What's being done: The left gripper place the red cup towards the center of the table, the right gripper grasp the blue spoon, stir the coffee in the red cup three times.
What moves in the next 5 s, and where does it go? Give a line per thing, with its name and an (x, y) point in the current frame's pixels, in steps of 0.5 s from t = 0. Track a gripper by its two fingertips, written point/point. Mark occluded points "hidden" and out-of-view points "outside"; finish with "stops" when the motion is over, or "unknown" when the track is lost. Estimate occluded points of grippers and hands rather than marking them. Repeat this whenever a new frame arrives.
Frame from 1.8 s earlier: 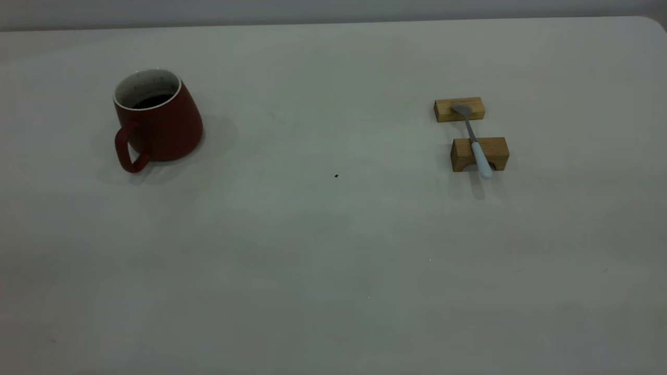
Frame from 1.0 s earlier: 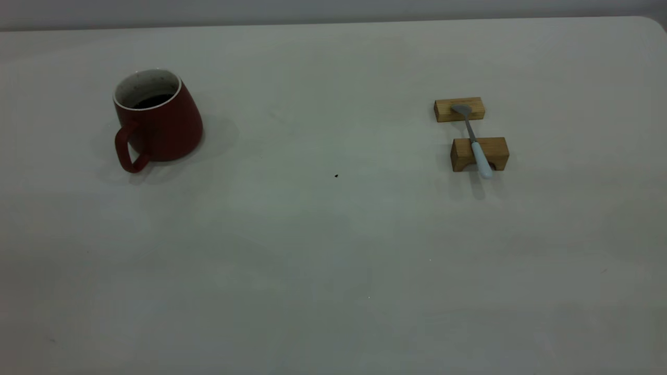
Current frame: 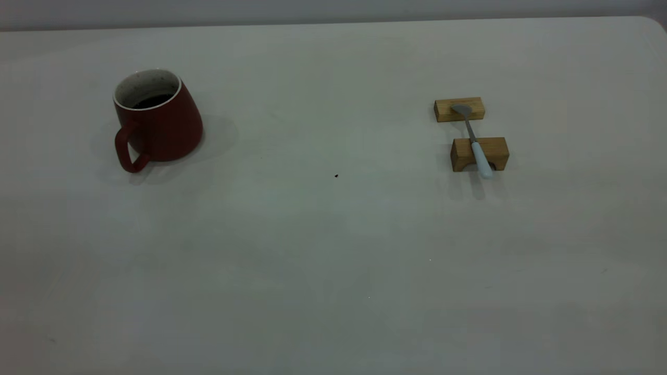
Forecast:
red cup with coffee: (158, 119) (158, 119) (158, 119) (158, 119) (158, 119) (211, 120) (255, 125) (276, 129) stops
robot's left gripper: outside outside outside (11, 21)/(24, 52) (105, 76)/(100, 105) (165, 86)/(154, 115) (234, 91)/(220, 122) outside/(201, 25) outside outside outside

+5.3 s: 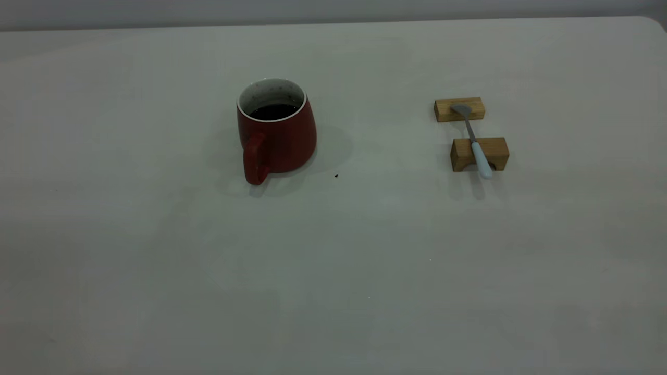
blue-handled spoon: (473, 141) (473, 141) (473, 141) (473, 141) (473, 141) (473, 141) (473, 141) (473, 141) (473, 141) (474, 142) (482, 63)
robot's right gripper: outside outside outside outside outside outside (543, 125)/(596, 120) (501, 155)/(549, 150) (468, 164)/(513, 159) (473, 177)/(504, 174) (490, 110)/(501, 110)

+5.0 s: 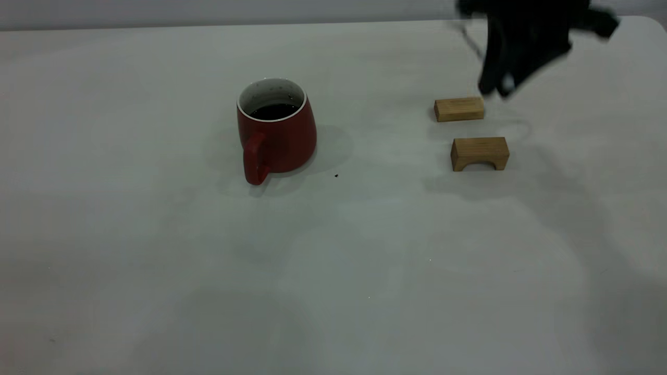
blue-handled spoon: (483, 55) (390, 29) (291, 23) (269, 41) (265, 70) (270, 87) (277, 88) (268, 88) (264, 81) (269, 82) (278, 87)
robot's right gripper: (488, 95)/(499, 96) outside outside outside (239, 32)/(237, 39) (250, 52)/(249, 60) (251, 54)/(250, 59) (254, 54)/(253, 62) (249, 47)/(248, 53) (263, 53)/(262, 61) (243, 43)/(242, 51)

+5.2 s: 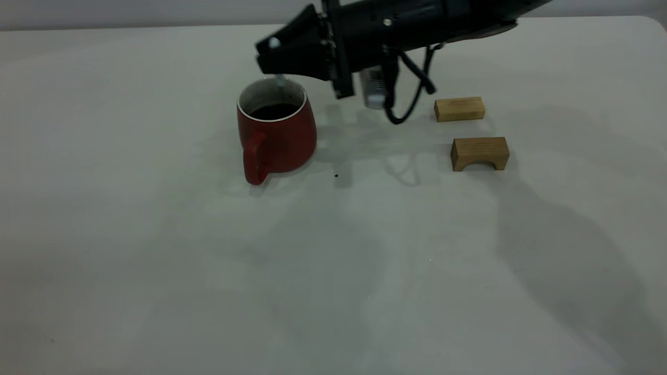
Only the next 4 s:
blue-handled spoon: (281, 89) (280, 101) (278, 114) (277, 121) stops
robot's right gripper: (260, 52)/(260, 60) (259, 61)/(260, 70) (258, 40)/(261, 81) outside outside outside outside outside outside

